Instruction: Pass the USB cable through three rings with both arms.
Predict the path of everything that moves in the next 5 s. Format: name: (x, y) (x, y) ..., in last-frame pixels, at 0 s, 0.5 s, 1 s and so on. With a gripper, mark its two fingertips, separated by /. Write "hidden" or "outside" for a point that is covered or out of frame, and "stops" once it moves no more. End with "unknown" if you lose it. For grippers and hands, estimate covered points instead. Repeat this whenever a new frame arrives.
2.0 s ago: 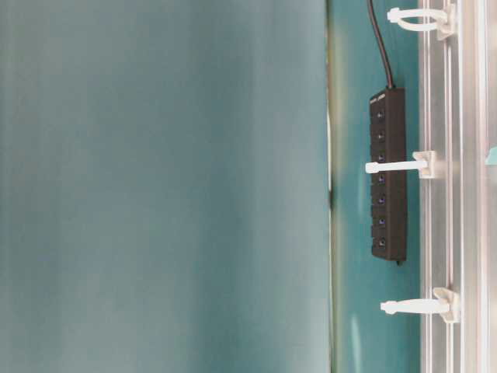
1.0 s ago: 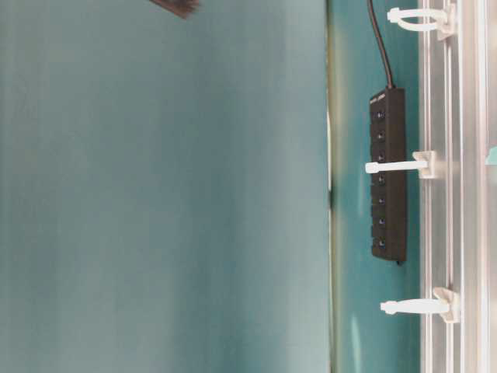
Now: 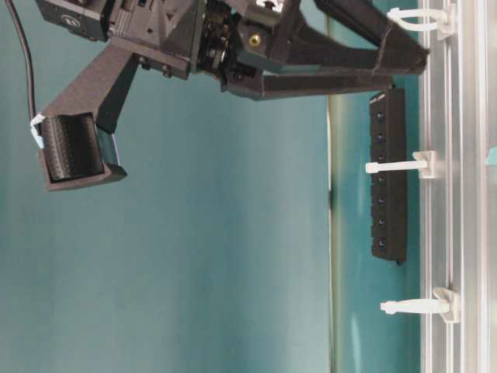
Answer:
black USB cable: hidden hidden hidden hidden hidden hidden hidden (472, 89) (371, 46) (310, 19) hidden
right gripper: (427, 62)/(392, 81) (456, 75)/(420, 82) (473, 73)/(452, 82) (490, 71)/(484, 82) (495, 73)/(495, 81) (495, 78)/(495, 80) (493, 66)/(488, 69) (489, 54)/(478, 58) outside outside outside

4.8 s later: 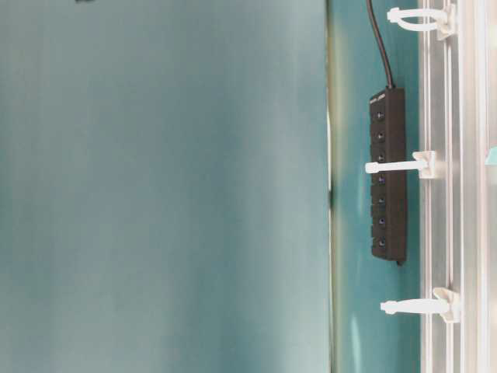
black USB cable: hidden hidden hidden hidden hidden (420, 11) (425, 12) (429, 14) (431, 19) (429, 33) (426, 39)
left gripper: outside outside outside (121, 336)/(112, 333) (127, 327)/(118, 323) (129, 325)/(119, 322) (131, 323)/(122, 319) (132, 322)/(123, 318) (133, 320)/(124, 316) (142, 311)/(134, 307) (194, 262)/(186, 258)

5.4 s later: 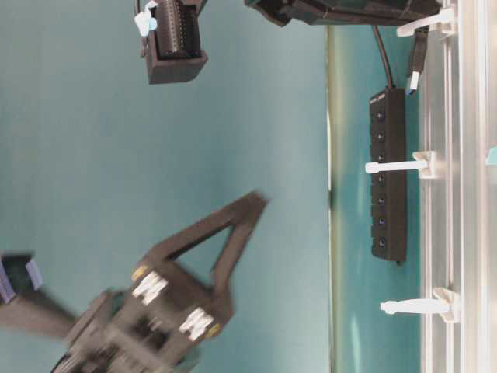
black USB cable: (419, 51) (413, 49) (410, 48) (410, 47) (409, 49) (409, 48) (420, 54) (396, 62) (367, 66) stops
right gripper: (443, 11)/(436, 13) (440, 10)/(433, 12) (437, 11)/(431, 13) (436, 12)/(430, 15) (437, 12)/(430, 15) (438, 12)/(429, 15) (435, 5)/(411, 8) (419, 7)/(379, 22) (392, 46)/(352, 60) (405, 68)/(367, 77) (401, 76)/(378, 80)
left gripper: (263, 199)/(256, 194) (343, 134)/(332, 130) (397, 86)/(380, 87) (430, 57)/(405, 64) (437, 53)/(411, 60) (432, 45)/(420, 48) (440, 62)/(431, 64) (403, 82)/(395, 81) (363, 89)/(357, 86) (360, 90)/(354, 87) (361, 94)/(354, 91)

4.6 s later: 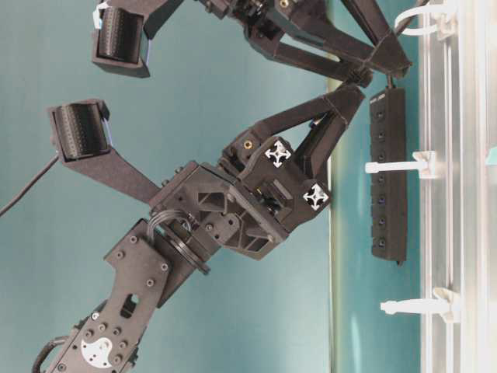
black USB cable: (365, 66) (367, 67) (373, 68) (385, 70) (397, 72) (404, 81) (406, 94) (408, 107) (404, 110) (401, 113) (401, 113)
right gripper: (409, 71)/(371, 79) (399, 77)/(379, 81) (397, 79)/(390, 80) (411, 74)/(403, 75) (424, 70)/(417, 71) (429, 82)/(423, 83) (429, 108)/(423, 109) (429, 134)/(423, 134) (423, 140)/(417, 140) (419, 145)/(413, 146) (419, 146)/(413, 147)
left gripper: (360, 90)/(354, 87) (361, 94)/(354, 92) (351, 116)/(342, 113) (324, 164)/(309, 159) (298, 212)/(276, 206) (298, 247)/(273, 239) (318, 272)/(290, 262) (338, 297)/(308, 285) (387, 241)/(350, 238) (414, 205)/(375, 206) (416, 187)/(384, 190)

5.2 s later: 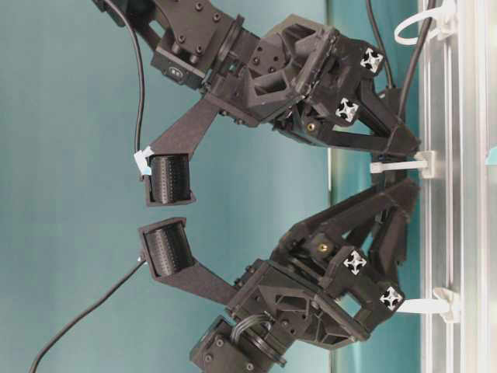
black USB cable: (401, 113) (401, 113) (405, 122) (397, 143) (395, 151) (396, 152) (396, 152) (399, 151) (402, 150) (405, 149) (413, 137)
right gripper: (419, 146)/(413, 147) (420, 146)/(412, 146) (446, 132)/(405, 134) (417, 133)/(381, 134) (370, 173)/(346, 169) (349, 209)/(331, 201) (351, 228)/(333, 218) (355, 230)/(341, 222) (360, 228)/(350, 223) (366, 226)/(359, 224) (401, 207)/(394, 207)
left gripper: (415, 183)/(388, 186) (412, 182)/(402, 182) (402, 199)/(393, 199) (375, 233)/(367, 231) (337, 244)/(330, 240) (319, 242)/(312, 238) (319, 242)/(312, 238) (320, 245)/(308, 240) (322, 248)/(302, 242) (321, 251)/(295, 245) (241, 286)/(222, 274)

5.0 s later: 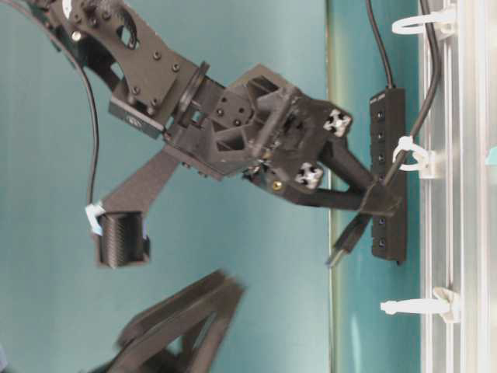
black USB cable: (412, 137) (426, 144) (431, 153) (429, 152) (427, 143) (424, 142) (418, 144) (409, 149) (422, 151) (424, 158) (423, 169)
right gripper: (400, 207)/(393, 207) (439, 215)/(432, 214) (462, 228)/(454, 226) (466, 224)/(459, 223) (466, 206)/(458, 206) (455, 205)/(447, 205) (440, 209)/(433, 208) (420, 218)/(413, 217) (442, 218)/(435, 217) (448, 232)/(441, 231) (450, 255)/(443, 253)

